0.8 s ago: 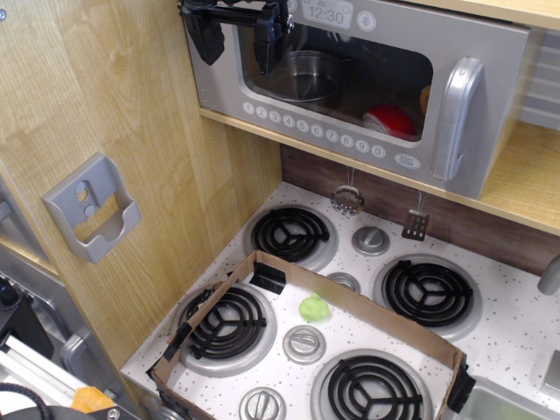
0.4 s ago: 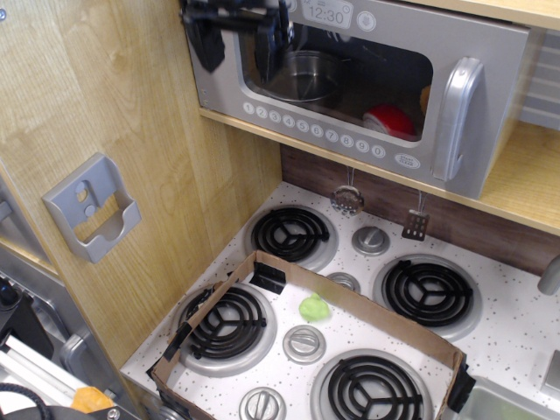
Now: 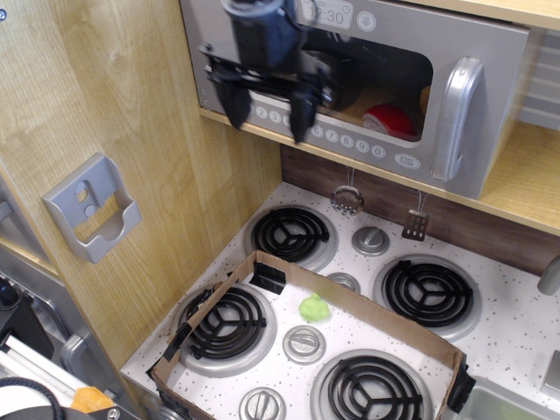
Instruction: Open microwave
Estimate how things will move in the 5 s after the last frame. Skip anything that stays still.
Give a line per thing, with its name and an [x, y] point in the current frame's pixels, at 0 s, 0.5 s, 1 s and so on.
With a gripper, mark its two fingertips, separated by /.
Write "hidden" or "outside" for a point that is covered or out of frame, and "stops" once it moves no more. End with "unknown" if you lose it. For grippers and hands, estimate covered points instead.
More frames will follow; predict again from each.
grey microwave door: [343, 79] [343, 79] [343, 79] [343, 79] [343, 79] [343, 79] [343, 79] [337, 86] [325, 98] stops
black two-finger gripper: [237, 128]/[298, 143] [291, 201]/[361, 222] [344, 207]/[418, 228] [390, 191]/[465, 211] [396, 163]/[469, 184] [396, 146]/[462, 165] [422, 140]/[460, 151] [414, 170]/[458, 179] [412, 252]/[488, 262] [468, 272]/[545, 288] [550, 210]/[558, 232]

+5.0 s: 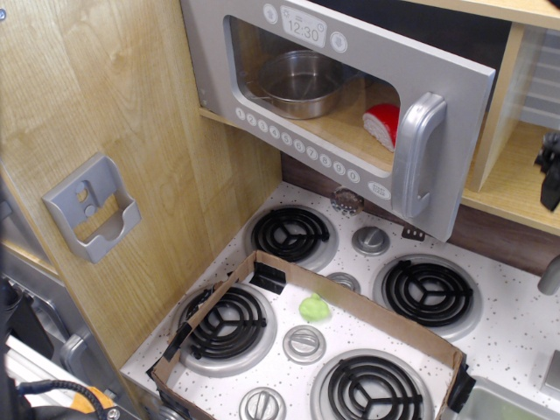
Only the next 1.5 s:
grey microwave door: [328, 98] [328, 98] [317, 106] [297, 117]
black two-finger gripper: [550, 210]/[558, 232] [489, 197]/[535, 223] [428, 189]/[496, 216] [374, 192]/[436, 220]

